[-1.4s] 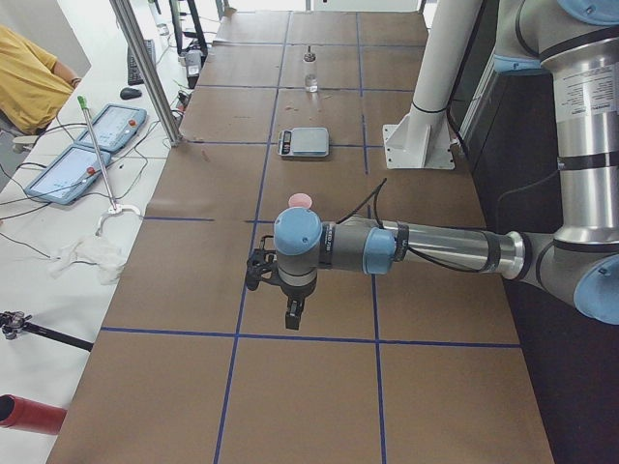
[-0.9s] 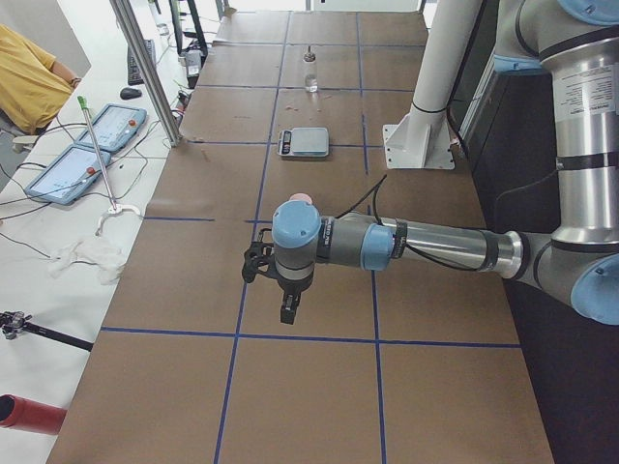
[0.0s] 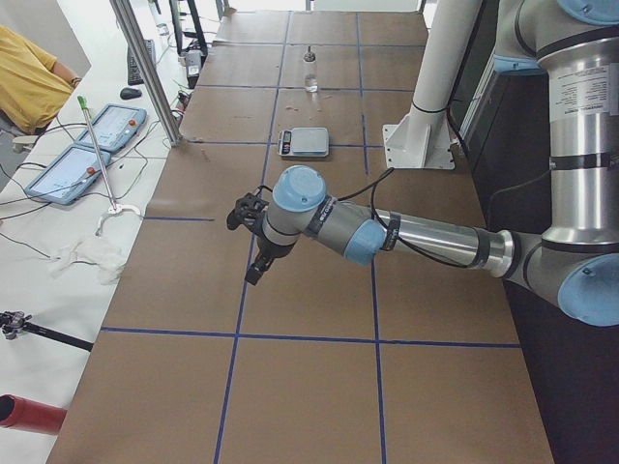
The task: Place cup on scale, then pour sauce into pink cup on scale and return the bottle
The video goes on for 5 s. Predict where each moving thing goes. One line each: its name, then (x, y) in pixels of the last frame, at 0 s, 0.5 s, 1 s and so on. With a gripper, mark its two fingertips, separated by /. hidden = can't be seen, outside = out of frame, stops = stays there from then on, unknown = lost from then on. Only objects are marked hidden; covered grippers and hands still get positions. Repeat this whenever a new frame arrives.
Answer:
pink cup: hidden hidden hidden hidden hidden (300, 208) (299, 206) (298, 201) (298, 189) (300, 160) (302, 132)
robot's left gripper: (253, 278)/(273, 251) (236, 248)/(264, 228) (253, 232)/(279, 212) (264, 214)/(282, 191) (275, 218)/(285, 196) (290, 222)/(296, 201) (296, 223)/(300, 208) (297, 215)/(298, 214) (293, 190)/(294, 189) (297, 151)/(297, 150) (303, 131)/(303, 131)

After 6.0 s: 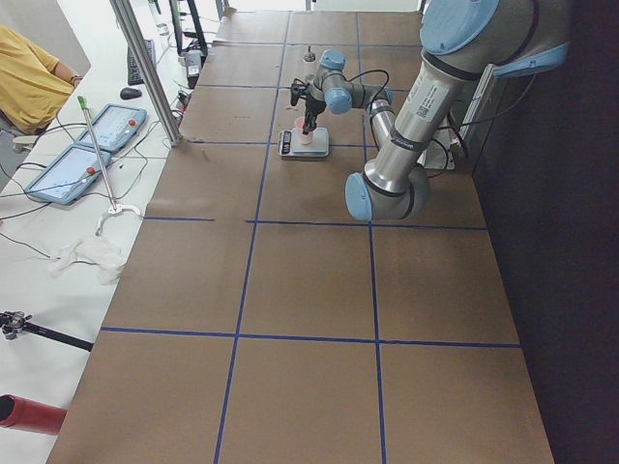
robot's left gripper: (306, 134)/(306, 130) (304, 132)/(306, 120) (285, 139)/(296, 124) (239, 177)/(261, 166) (223, 283)/(244, 260) (257, 329)/(268, 294) (267, 328)/(277, 293) stops
robot's right gripper: (315, 6)/outside (315, 5)/outside (314, 5)/outside (314, 5)/outside (313, 3)/outside (314, 11)/(311, 7) (318, 32)/(315, 26) (326, 49)/(324, 43) (335, 68)/(331, 59) (328, 78)/(326, 68) (324, 82)/(322, 71)

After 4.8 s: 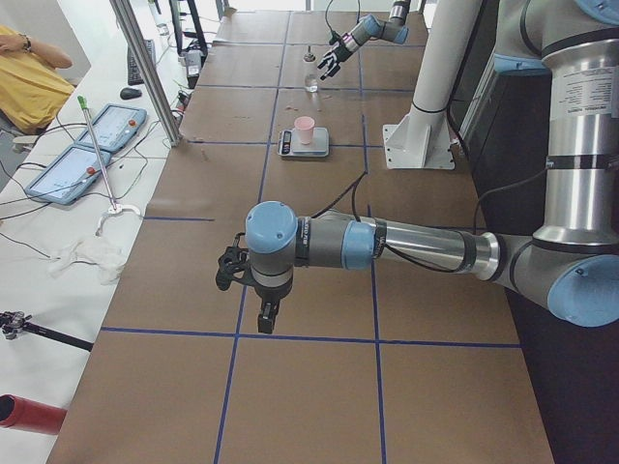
clear glass sauce bottle: (310, 72) (310, 72) (310, 72) (310, 72) (309, 68) (308, 64) (306, 60) (302, 59) (296, 60) (291, 60) (292, 68)
robot's right gripper: (325, 81)/(322, 71) (321, 83)/(319, 73) (317, 82)/(315, 71) (313, 82)/(312, 71) (311, 82)/(310, 71) (308, 79)/(307, 71) (305, 70)/(303, 63) (299, 61)/(296, 53) (295, 66)/(292, 55) (289, 76)/(284, 62) (291, 89)/(286, 74)

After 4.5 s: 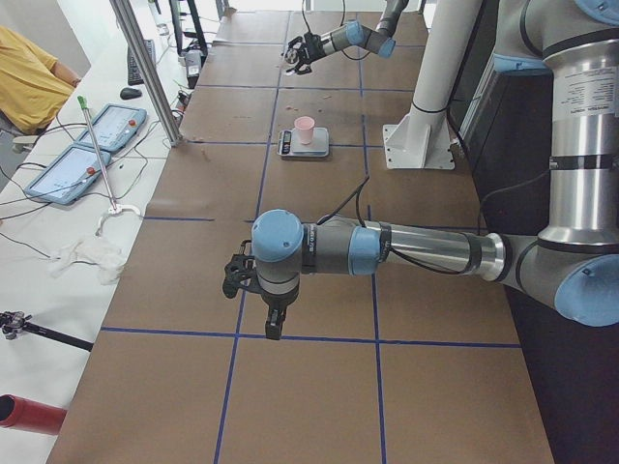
clear glass sauce bottle: (290, 60) (292, 69) (293, 78) stops
robot's right gripper: (289, 78)/(284, 64) (291, 90)/(286, 75) (293, 95)/(288, 82) (290, 99)/(286, 88) (289, 95)/(285, 86) (288, 91)/(285, 84) stops

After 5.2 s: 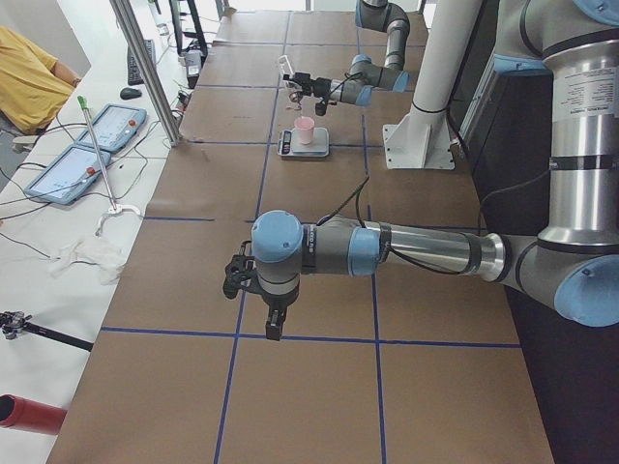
clear glass sauce bottle: (290, 79) (290, 78) (291, 80) (292, 81) (293, 82) (297, 80) (301, 79) (305, 77) stops
robot's right gripper: (288, 90)/(285, 84) (288, 91)/(285, 83) (289, 95)/(285, 83) (291, 99)/(287, 84) (292, 95)/(288, 80) (295, 90)/(292, 79) (299, 89)/(298, 81) (303, 86)/(303, 78) stops

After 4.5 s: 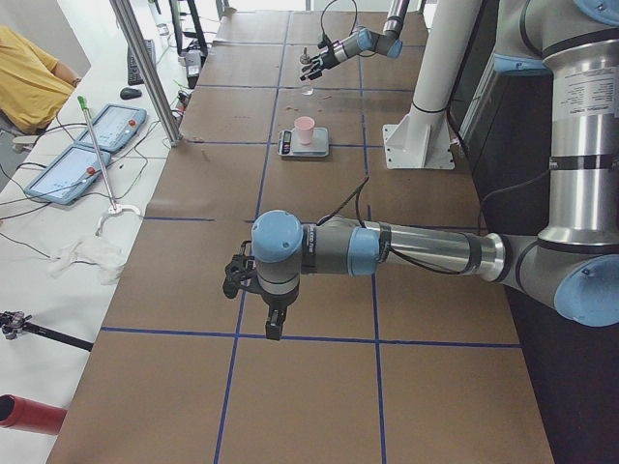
robot's right gripper: (304, 83)/(305, 75) (305, 83)/(306, 74) (305, 83)/(306, 75) (306, 84)/(306, 75) (307, 85)/(308, 73) (307, 85)/(308, 73) (309, 86)/(310, 74) (312, 87)/(313, 75) (317, 89)/(317, 77) (326, 84)/(325, 73) (330, 69)/(329, 59)

